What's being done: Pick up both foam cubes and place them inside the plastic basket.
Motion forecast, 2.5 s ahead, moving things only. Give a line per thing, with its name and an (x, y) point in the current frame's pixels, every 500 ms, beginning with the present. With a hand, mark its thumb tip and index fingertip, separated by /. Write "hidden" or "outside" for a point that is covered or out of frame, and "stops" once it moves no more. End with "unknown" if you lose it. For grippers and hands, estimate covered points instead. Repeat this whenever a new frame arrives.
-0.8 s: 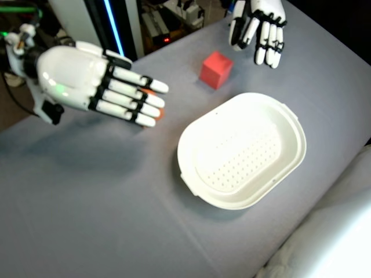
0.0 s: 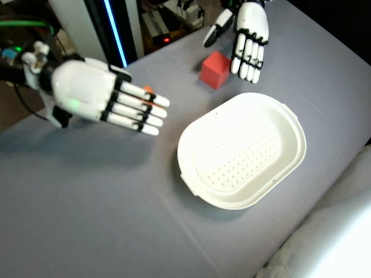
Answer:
red foam cube: (216, 70) (217, 70) (234, 70) (251, 84) (261, 105) (267, 118)
orange foam cube: (147, 106) (147, 105) (166, 102) (195, 107) (220, 119) (235, 126)
left robot hand: (130, 78)/(169, 103) (135, 92)/(168, 112) (153, 90)/(185, 110) (173, 84)/(212, 108) (188, 80)/(234, 107) (197, 77)/(247, 107)
right robot hand: (206, 46)/(234, 72) (209, 55)/(226, 81) (226, 55)/(243, 81) (241, 56)/(273, 80) (249, 59)/(300, 79) (254, 61)/(317, 79)

